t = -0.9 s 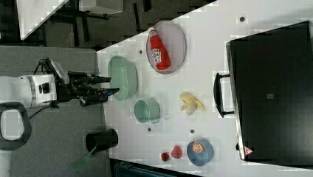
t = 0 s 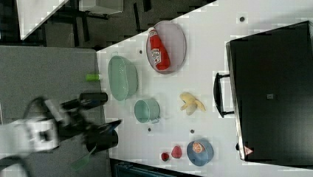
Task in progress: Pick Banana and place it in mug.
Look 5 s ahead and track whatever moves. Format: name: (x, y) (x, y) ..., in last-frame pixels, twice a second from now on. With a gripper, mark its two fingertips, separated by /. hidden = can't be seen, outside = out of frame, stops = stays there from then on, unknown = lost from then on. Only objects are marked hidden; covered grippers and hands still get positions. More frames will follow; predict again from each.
yellow peeled toy banana: (191, 103) (191, 103) (191, 103) (191, 103) (185, 103) (176, 102) (163, 105) (147, 111) (130, 117) (127, 118) (137, 113)
black two-finger gripper: (122, 121)/(111, 124) (176, 114)/(163, 104) (191, 114)/(187, 113) (200, 110)/(196, 108) (196, 108)/(193, 107) (186, 108)/(182, 107) (172, 111)/(169, 110) (154, 117)/(151, 116) (137, 124)/(134, 123) (133, 125)/(130, 123) (143, 120)/(140, 118)

